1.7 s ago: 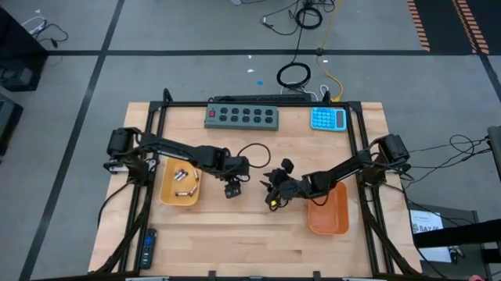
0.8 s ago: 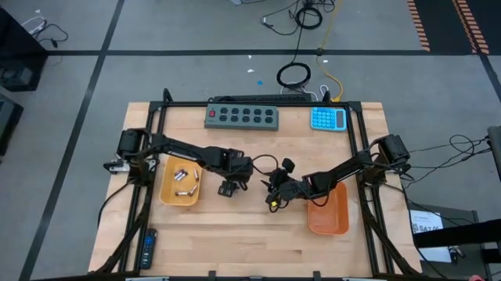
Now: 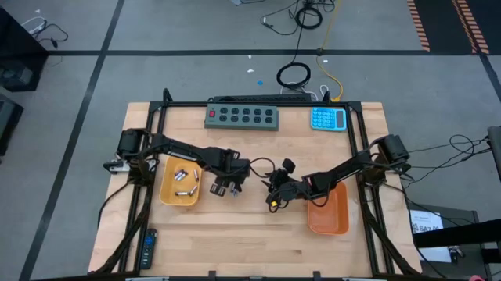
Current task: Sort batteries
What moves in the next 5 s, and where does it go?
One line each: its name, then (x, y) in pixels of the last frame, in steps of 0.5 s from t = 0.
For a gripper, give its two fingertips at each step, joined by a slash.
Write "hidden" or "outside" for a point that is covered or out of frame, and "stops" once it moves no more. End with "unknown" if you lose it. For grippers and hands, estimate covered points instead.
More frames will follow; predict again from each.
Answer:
robot's left gripper: (230, 171)/(227, 179) (232, 173)/(228, 180) (231, 174)/(228, 181) (227, 178)/(227, 178) (204, 179)/(204, 179) (191, 176)/(192, 180) (202, 168)/(204, 175) (232, 172)/(230, 179) (239, 168)/(234, 175) (242, 175)/(234, 178) (239, 175)/(233, 179)
robot's right gripper: (261, 180)/(264, 174) (261, 181)/(264, 175) (261, 183)/(264, 177) (262, 182)/(265, 176) (263, 184)/(266, 178) (262, 184)/(265, 179) (262, 185)/(265, 179) (262, 186)/(265, 180) (263, 192)/(266, 186) (265, 199)/(268, 192) (266, 201)/(269, 195)

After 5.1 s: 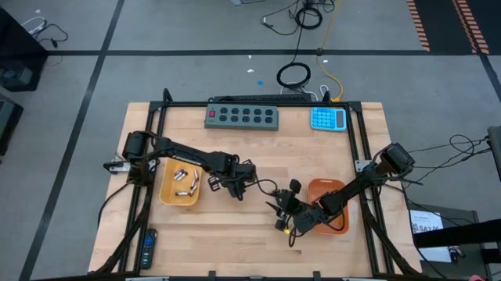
robot's left gripper: (239, 176)/(233, 179) (237, 175)/(232, 177) (234, 166)/(232, 167) (196, 182)/(196, 184) (187, 180)/(186, 185) (187, 177)/(186, 182) (207, 165)/(207, 170) (229, 171)/(230, 175) (239, 171)/(243, 179) stops
robot's right gripper: (266, 201)/(269, 195) (266, 201)/(269, 195) (266, 200)/(269, 194) (266, 200)/(269, 193) (266, 201)/(268, 194) (265, 201)/(268, 194) (262, 197)/(265, 191) (263, 197)/(266, 191) (264, 197)/(267, 190) (265, 192)/(268, 185) (264, 189)/(267, 182)

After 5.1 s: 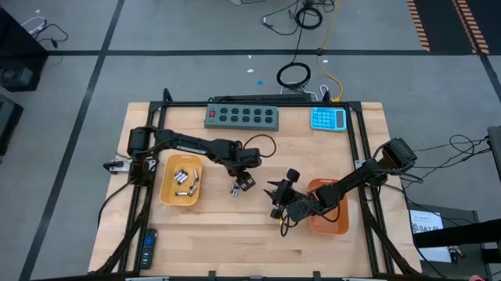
robot's left gripper: (239, 172)/(244, 180) (239, 172)/(242, 180) (243, 173)/(237, 180) (250, 177)/(242, 182) (248, 177)/(239, 180) (243, 179)/(239, 180) (240, 180)/(239, 180) (226, 179)/(225, 179) (202, 180)/(202, 180) (192, 175)/(194, 178) (192, 171)/(194, 176)

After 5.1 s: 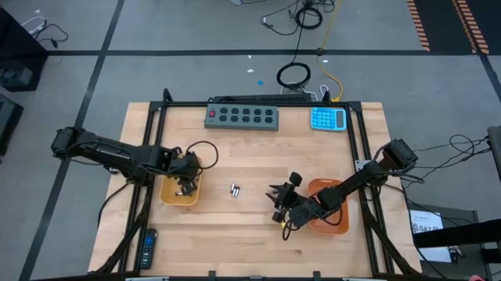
silver battery: (233, 187) (233, 187) (233, 187) hidden (242, 194) (246, 195) (252, 198) (259, 200) (265, 202) hidden hidden
robot's left gripper: (192, 169)/(195, 177) (216, 171)/(219, 181) (225, 178)/(230, 186) (227, 178)/(232, 186) (225, 179)/(231, 187) (216, 192)/(215, 203) (214, 198)/(208, 207) (207, 201)/(206, 202) (213, 195)/(213, 195) (218, 194)/(218, 196) (225, 193)/(226, 204)
robot's right gripper: (266, 192)/(269, 186) (263, 186)/(266, 180) (259, 187)/(262, 181) (259, 188)/(262, 181) (259, 189)/(262, 182) (259, 189)/(262, 182) (258, 190)/(260, 183) (258, 190)/(260, 183) (264, 208)/(264, 200) (275, 217)/(274, 209) (281, 214)/(280, 206)

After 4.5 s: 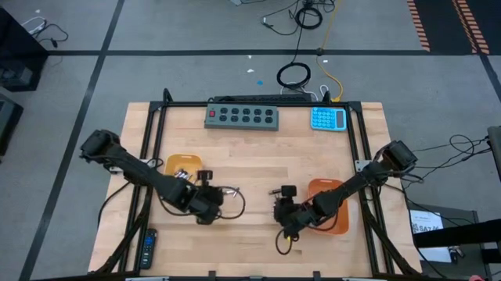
robot's left gripper: (218, 194)/(218, 196) (225, 193)/(226, 204) (225, 188)/(226, 201) (224, 188)/(225, 201) (224, 188)/(225, 201) (225, 189)/(225, 201) (230, 177)/(231, 188) (244, 170)/(246, 181) (253, 166)/(256, 177) (253, 167)/(255, 181) (254, 170)/(254, 184)
robot's right gripper: (275, 217)/(274, 209) (281, 214)/(280, 206) (277, 210)/(275, 204) (276, 212)/(273, 206) (275, 210)/(272, 205) (272, 209)/(272, 208) (252, 194)/(252, 194) (247, 177)/(247, 177) (252, 175)/(252, 175) (252, 174)/(252, 174) (264, 174)/(265, 172)

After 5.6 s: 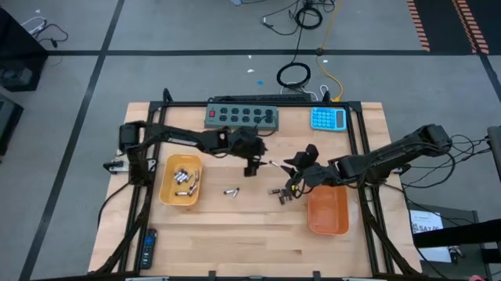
robot's left gripper: (267, 151)/(267, 164) (279, 154)/(279, 166) (282, 145)/(284, 157) (283, 152)/(283, 164) (285, 154)/(283, 167) (287, 145)/(286, 158) (280, 151)/(280, 161) (265, 150)/(266, 158) (253, 161)/(254, 169) (246, 166)/(247, 174) (245, 170)/(245, 178)
robot's right gripper: (281, 166)/(284, 161) (287, 165)/(290, 161) (289, 167)/(292, 163) (289, 167)/(292, 163) (289, 168)/(292, 163) (285, 169)/(288, 165) (288, 162)/(291, 158) (283, 159)/(285, 155) (279, 151)/(282, 147) (277, 151)/(280, 147) (279, 151)/(279, 150)

